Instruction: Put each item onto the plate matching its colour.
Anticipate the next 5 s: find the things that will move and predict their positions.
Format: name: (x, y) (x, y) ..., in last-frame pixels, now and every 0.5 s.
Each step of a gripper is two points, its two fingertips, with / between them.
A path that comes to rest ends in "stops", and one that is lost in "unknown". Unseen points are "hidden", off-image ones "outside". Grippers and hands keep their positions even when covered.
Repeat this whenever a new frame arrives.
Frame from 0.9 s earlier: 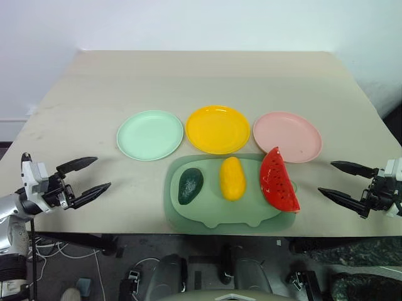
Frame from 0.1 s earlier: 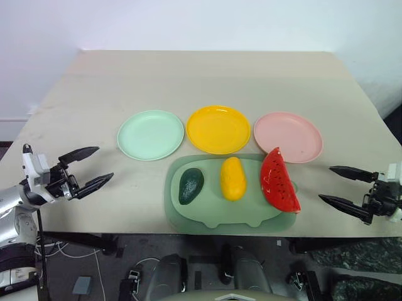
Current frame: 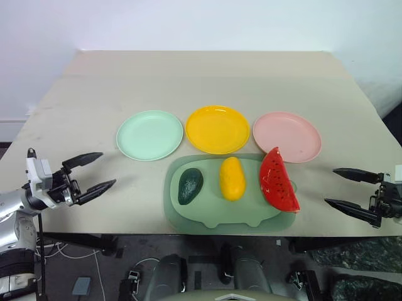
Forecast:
red watermelon slice: (277, 182) (277, 182) (278, 181) (278, 182) (278, 183) (293, 142) (292, 132) stops
yellow mango: (232, 179) (232, 179) (232, 179) (232, 179) (232, 179) (232, 179) (232, 179) (232, 179) (232, 179) (230, 179) (227, 172)
left gripper: (103, 153)/(116, 180) (115, 157)/(127, 185) (126, 162)/(139, 191) (132, 162)/(144, 191) (134, 159)/(148, 188) (136, 158)/(149, 186) (135, 160)/(148, 188) stops
right gripper: (332, 170)/(324, 199) (311, 168)/(301, 192) (289, 167)/(277, 185) (279, 168)/(266, 183) (276, 171)/(264, 186) (291, 137)/(280, 146) (304, 125)/(287, 136) (285, 140)/(271, 156) (257, 153)/(240, 166) (236, 162)/(218, 173) (228, 162)/(213, 173)

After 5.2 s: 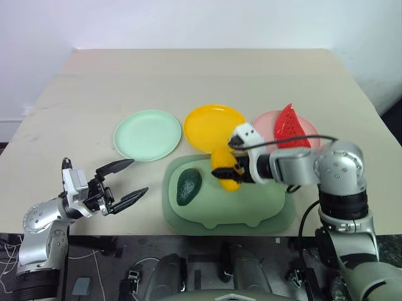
yellow mango: (225, 169) (220, 128) (214, 127) (217, 125) (223, 124) stops
dark green avocado: (189, 186) (186, 187) (189, 187) (188, 187) (188, 186) (189, 182) (190, 177) (187, 169) (170, 147) (152, 125) (150, 129)
left gripper: (134, 160)/(149, 187) (138, 157)/(152, 185) (136, 157)/(151, 186) (149, 161)/(164, 187) (161, 164)/(178, 187) (167, 165)/(188, 185) (174, 167)/(197, 183) (175, 164)/(198, 176) (157, 142)/(181, 153) (139, 121)/(163, 131) (133, 112)/(159, 123)
right gripper: (225, 162)/(211, 172) (221, 122)/(206, 129) (225, 114)/(205, 122) (277, 132)/(265, 153) (326, 157)/(318, 188) (320, 158)/(311, 188) (314, 160)/(303, 188) (310, 160)/(298, 187) (307, 160)/(294, 185) (303, 159)/(290, 184) (302, 158)/(289, 183)

